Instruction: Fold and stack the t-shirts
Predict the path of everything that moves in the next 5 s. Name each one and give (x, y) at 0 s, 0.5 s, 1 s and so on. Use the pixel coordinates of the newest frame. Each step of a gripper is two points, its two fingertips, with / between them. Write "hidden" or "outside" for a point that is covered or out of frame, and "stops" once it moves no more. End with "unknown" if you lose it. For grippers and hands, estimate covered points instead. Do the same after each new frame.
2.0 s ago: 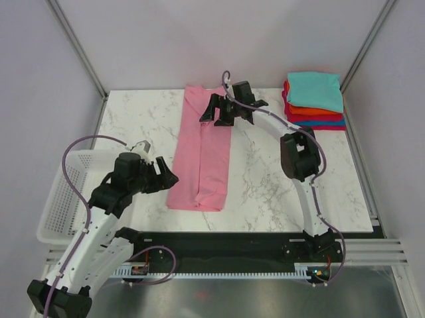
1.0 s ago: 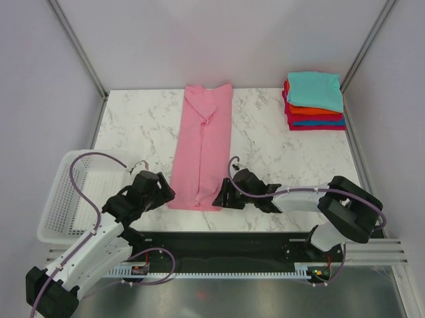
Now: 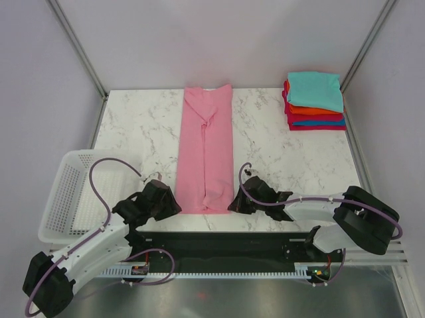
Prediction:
pink t-shirt: (206, 150) (206, 150) (206, 151) (211, 152) (209, 141) (208, 137) stops
robot's left gripper: (171, 212)/(180, 209) (172, 212)/(181, 209) (180, 209)/(180, 209) (184, 195)/(184, 195) (182, 165)/(182, 165) (182, 145)/(182, 145) (183, 129)/(191, 125) (174, 137)/(184, 133) (171, 181)/(180, 176) (173, 177)/(182, 173) (178, 175)/(180, 173)
robot's right gripper: (229, 208)/(229, 208) (230, 209)/(230, 209) (231, 210)/(231, 210) (241, 207)/(241, 207) (236, 159)/(236, 159) (233, 145)/(233, 145) (228, 124)/(237, 127) (235, 144)/(247, 147) (227, 176)/(237, 178) (228, 175)/(233, 176) (227, 175)/(231, 175)

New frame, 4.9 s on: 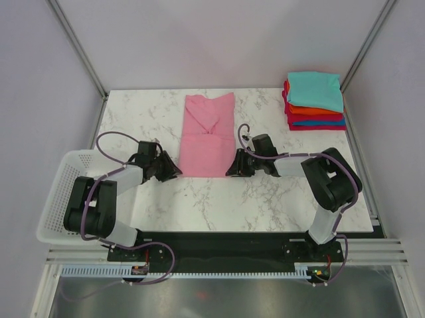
pink t-shirt: (208, 136) (209, 138) (215, 158) (217, 171) (217, 169) (216, 164) (216, 162) (211, 165) (224, 161) (276, 129) (292, 99)
robot's left gripper: (176, 175)/(181, 172) (182, 174)/(182, 174) (190, 192)/(190, 192) (182, 187)/(182, 187) (182, 162)/(182, 162) (184, 131)/(192, 127) (181, 132)/(193, 127) (168, 169)/(181, 164) (167, 179)/(179, 175) (162, 175)/(175, 173) (161, 175)/(174, 173)
robot's right gripper: (227, 175)/(231, 175) (232, 177)/(232, 177) (249, 190)/(249, 190) (255, 187)/(255, 187) (252, 161)/(252, 161) (237, 132)/(251, 136) (240, 147)/(256, 152) (228, 150)/(234, 153) (239, 150)/(239, 150) (281, 108)/(281, 108) (298, 81)/(298, 81)

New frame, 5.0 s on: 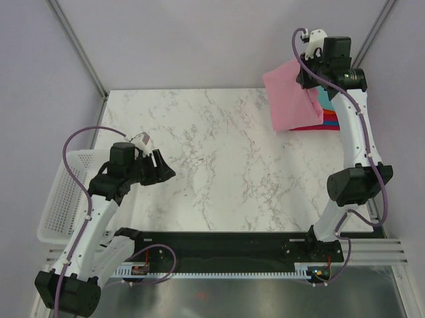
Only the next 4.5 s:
pink t-shirt: (294, 97) (302, 82) (307, 80) (312, 85) (313, 82) (315, 87) (318, 89) stops
robot's right gripper: (299, 79)/(299, 79) (311, 64)/(311, 64) (322, 57)/(322, 57) (328, 64)/(328, 64) (333, 62)/(333, 62) (339, 71)/(339, 71) (334, 71)/(356, 73) (359, 48)/(379, 60) (302, 101)/(318, 111) (297, 149)/(314, 155)

